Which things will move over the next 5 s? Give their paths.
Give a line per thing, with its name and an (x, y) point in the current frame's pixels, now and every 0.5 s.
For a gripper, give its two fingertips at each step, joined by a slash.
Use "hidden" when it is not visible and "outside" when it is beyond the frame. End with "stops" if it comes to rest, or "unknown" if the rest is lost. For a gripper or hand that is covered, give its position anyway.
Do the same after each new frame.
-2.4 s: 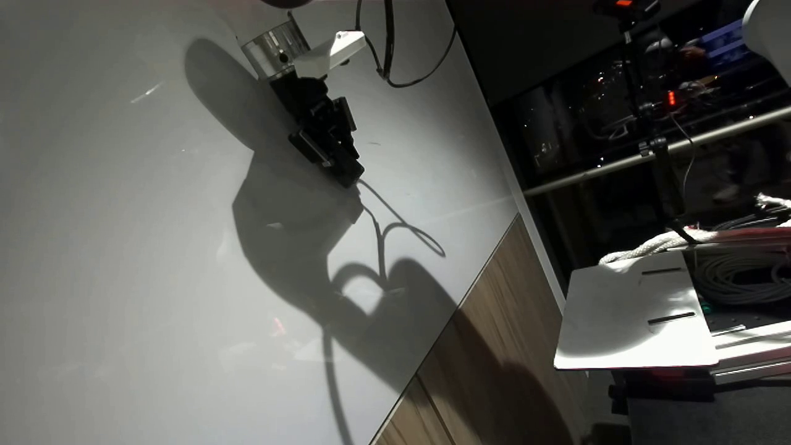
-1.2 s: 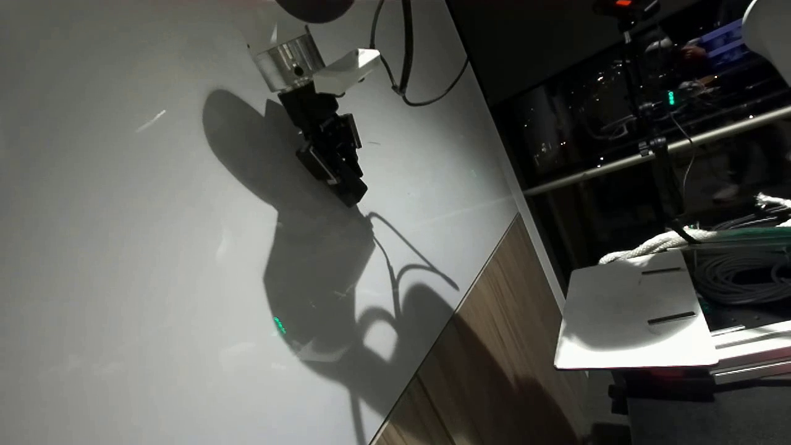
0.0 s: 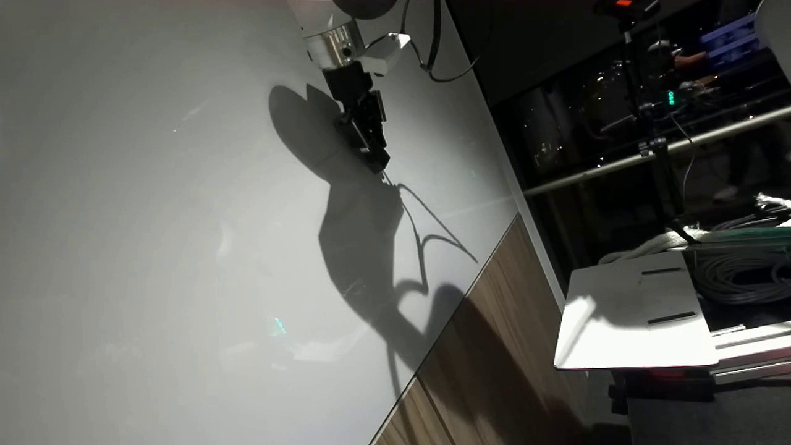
dark whiteboard eraser: (366, 145) (391, 148) (389, 144) (377, 149) (365, 154) (353, 160) (337, 155) (320, 150) (309, 143) (315, 133) (321, 124)
gripper: (381, 147)/(373, 160) (406, 151)/(399, 163) (404, 147)/(397, 159) (390, 144)/(384, 157) (395, 151)/(390, 164) (374, 162)/(369, 178) (354, 172)/(351, 190) (342, 167)/(338, 186) (333, 138)/(330, 156) (345, 110)/(341, 127) (343, 125)/(334, 141)

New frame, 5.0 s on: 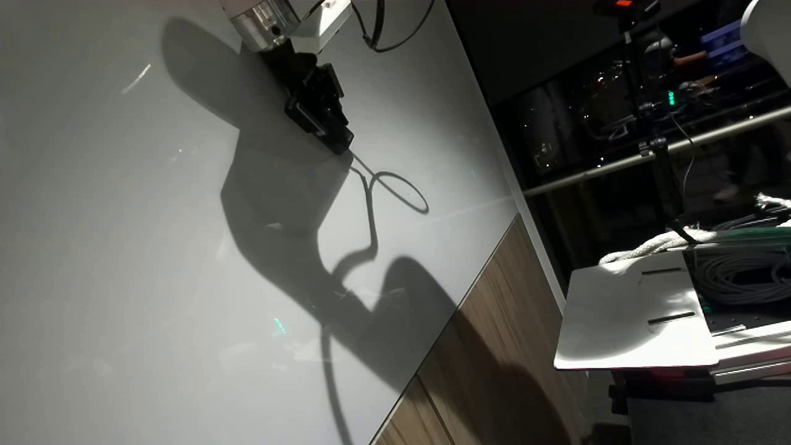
dark whiteboard eraser: (321, 124) (318, 128) (310, 121) (305, 119) (318, 136) (331, 146) (327, 133) (319, 114) (310, 128) (291, 153) (272, 177)
gripper: (343, 125)/(334, 141) (342, 130)/(332, 146) (334, 123)/(322, 138) (327, 120)/(314, 134) (339, 139)/(325, 152) (355, 153)/(343, 166) (349, 138)/(338, 151) (340, 116)/(328, 128) (336, 126)/(324, 138) (317, 158)/(302, 173) (302, 182)/(286, 198)

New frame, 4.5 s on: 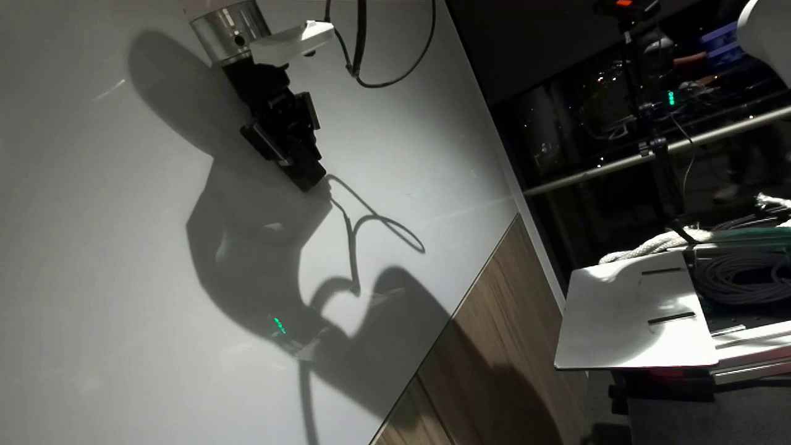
dark whiteboard eraser: (289, 155) (272, 178) (274, 192) (390, 209) (501, 228) (566, 258) (576, 283) (576, 293) (577, 295) stops
gripper: (316, 160)/(301, 175) (301, 184)/(285, 201) (305, 196)/(290, 214) (412, 218)/(403, 235) (529, 219)/(526, 235) (589, 248)/(588, 264) (598, 274)/(598, 290) (597, 283)/(597, 299) (597, 286)/(597, 302) (601, 288)/(602, 304) (599, 282)/(600, 310)

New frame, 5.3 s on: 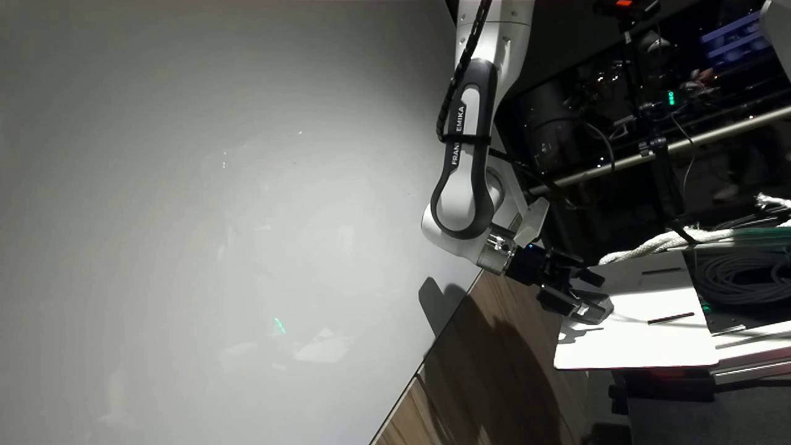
gripper: (602, 283)/(604, 313) (601, 283)/(602, 313) (566, 268)/(571, 298) (558, 269)/(564, 301) (556, 290)/(565, 321) (564, 306)/(577, 335) (570, 321)/(587, 350) (575, 316)/(592, 344) (595, 301)/(614, 327) (585, 289)/(604, 313) (555, 266)/(569, 287)

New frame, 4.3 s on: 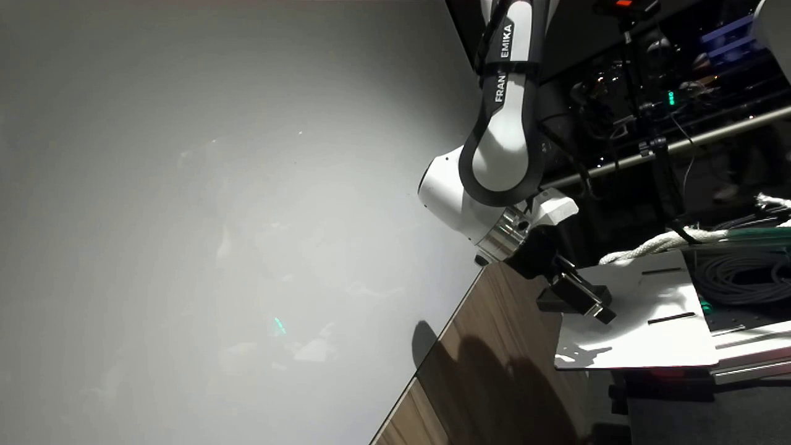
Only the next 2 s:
gripper: (591, 293)/(611, 318) (567, 276)/(583, 299) (536, 243)/(546, 261) (521, 225)/(526, 242) (521, 225)/(526, 242)

